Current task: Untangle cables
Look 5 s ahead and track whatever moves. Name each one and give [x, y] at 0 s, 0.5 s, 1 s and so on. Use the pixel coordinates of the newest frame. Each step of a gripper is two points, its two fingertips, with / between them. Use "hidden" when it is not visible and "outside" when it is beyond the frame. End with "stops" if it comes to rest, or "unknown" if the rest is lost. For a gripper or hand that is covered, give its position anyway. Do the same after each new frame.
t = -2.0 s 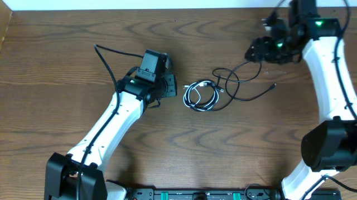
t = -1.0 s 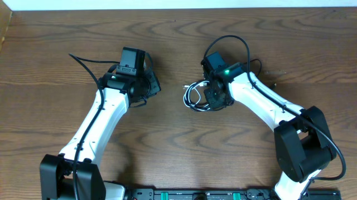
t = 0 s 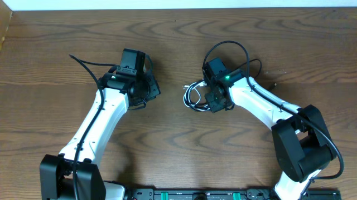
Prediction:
white cable: [201, 96] [200, 96] [198, 95] [197, 94] [197, 94] [191, 89] [191, 89] [191, 89] [189, 88] [184, 84] [181, 80]
black cable: [229, 88] [228, 88] [226, 88] [226, 88] [225, 87] [219, 85] [219, 85] [219, 85] [218, 85] [214, 84] [210, 83]
robot's right gripper: [217, 103]/[217, 103] [216, 102]/[216, 102] [214, 102]/[214, 102] [216, 100]/[216, 100] [214, 103]/[214, 103] [207, 96]/[207, 96] [206, 97]/[206, 97] [200, 104]/[200, 104] [204, 100]/[204, 100] [198, 97]/[198, 97] [195, 96]/[195, 96]

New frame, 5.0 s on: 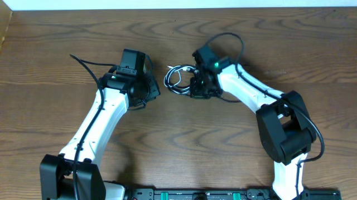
white cable: [181, 80] [180, 80] [180, 80] [180, 80] [181, 80] [182, 78] [192, 77] [193, 75] [196, 75] [191, 79] [182, 84]
robot's left gripper: [152, 94]/[154, 93] [152, 92]/[153, 91] [151, 92]/[154, 91] [151, 92]/[154, 90] [151, 92]/[154, 90] [151, 92]/[154, 91] [151, 92]/[154, 91] [164, 84]/[172, 81] [175, 81]/[188, 80] [193, 80]/[194, 80] [181, 89]/[182, 89]
robot's right gripper: [195, 96]/[195, 96] [197, 87]/[202, 87] [197, 96]/[199, 94] [196, 102]/[198, 96] [195, 97]/[195, 97] [189, 86]/[189, 86] [195, 65]/[195, 65] [203, 50]/[203, 50] [203, 51]/[203, 51] [202, 51]/[202, 51] [225, 42]/[226, 41]

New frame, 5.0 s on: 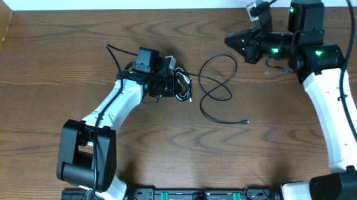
white cable: [182, 84] [192, 87] [192, 87] [193, 88] [190, 89] [185, 90] [179, 93] [176, 93] [176, 93] [176, 93] [170, 96]
black cable: [211, 89] [212, 93] [212, 94] [214, 95] [213, 95] [210, 95] [205, 95] [202, 95] [199, 98] [198, 98] [195, 99]
robot's left gripper: [181, 89]/[182, 89] [190, 92]/[190, 92] [190, 92]/[190, 92] [189, 93]/[189, 94] [185, 93]/[186, 94] [178, 91]/[190, 95] [163, 81]/[176, 83] [167, 85]/[168, 85] [163, 106]/[164, 106] [162, 107]/[163, 107] [156, 82]/[159, 82]
robot's right gripper: [225, 42]/[226, 41] [204, 68]/[211, 64] [187, 87]/[191, 85] [197, 75]/[197, 75] [216, 61]/[216, 61] [221, 63]/[226, 60] [220, 64]/[226, 61] [203, 77]/[207, 74] [188, 90]/[192, 89] [187, 83]/[193, 81] [179, 90]/[185, 87]

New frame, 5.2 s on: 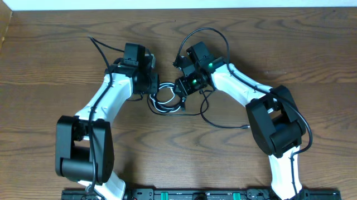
white cable: [166, 98] [162, 103] [162, 101] [164, 100] [165, 99] [162, 102] [160, 100] [170, 83] [166, 84] stops
black cable: [193, 99] [192, 98] [191, 100] [191, 101] [191, 101] [189, 100] [188, 97] [194, 91] [191, 89] [191, 87] [191, 86]
robot's left gripper: [153, 87]/[156, 86] [151, 97]/[156, 96] [152, 98]/[155, 97] [153, 98]/[156, 98] [150, 98]/[153, 97] [146, 87]/[154, 86] [145, 95]/[153, 94] [146, 92]/[153, 90] [129, 84]/[136, 82] [120, 92]/[126, 88] [120, 95]/[127, 91]
robot's right gripper: [174, 91]/[180, 88] [172, 103]/[176, 101] [175, 96]/[175, 96] [179, 99]/[179, 99] [198, 99]/[198, 99] [182, 94]/[188, 93] [178, 106]/[178, 106] [183, 79]/[183, 79] [171, 70]/[178, 64] [148, 90]/[154, 84] [154, 87]/[154, 87]

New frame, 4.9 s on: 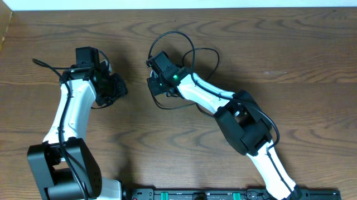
white cable: [166, 84] [172, 89] [174, 82] [176, 74] [178, 67] [177, 68] [176, 69] [178, 74] [170, 75] [164, 75] [162, 77]
black cable: [191, 85] [193, 88] [197, 87] [202, 85] [206, 84] [206, 84] [205, 85] [203, 86] [198, 87] [194, 90] [191, 93]
robot's left gripper: [120, 95]/[127, 91] [120, 93]/[127, 89] [120, 93]/[127, 89] [127, 90]/[133, 86] [146, 68]/[150, 65] [152, 67]/[154, 60] [165, 61]/[166, 53] [174, 63]/[175, 62] [163, 60]/[164, 60] [164, 69]/[165, 69] [164, 70]/[165, 71]
robot's right gripper: [154, 85]/[154, 85] [161, 98]/[167, 93] [158, 98]/[163, 95] [161, 89]/[161, 89] [180, 63]/[180, 63] [178, 65]/[178, 65] [175, 67]/[175, 67] [174, 67]/[174, 67] [182, 60]/[184, 60] [179, 56]/[184, 61] [165, 66]/[168, 68]

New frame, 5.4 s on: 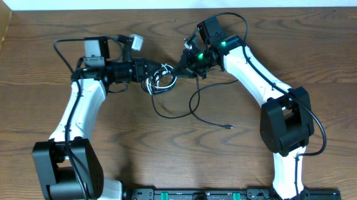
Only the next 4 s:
white cable: [161, 79] [166, 72] [173, 70] [183, 73] [189, 76] stops
black cable: [188, 95] [189, 90] [193, 89] [200, 91] [205, 93] stops
robot's left gripper: [159, 65]/[160, 65] [147, 59]/[147, 58] [131, 56]/[131, 56] [123, 60]/[123, 60] [163, 79]/[169, 78] [177, 78]/[187, 78] [179, 82]/[196, 84] [182, 80]/[199, 82] [175, 69]/[193, 71]
robot's right gripper: [172, 75]/[172, 75] [186, 74]/[186, 74] [198, 68]/[198, 68] [216, 62]/[216, 62] [198, 68]/[198, 68] stops

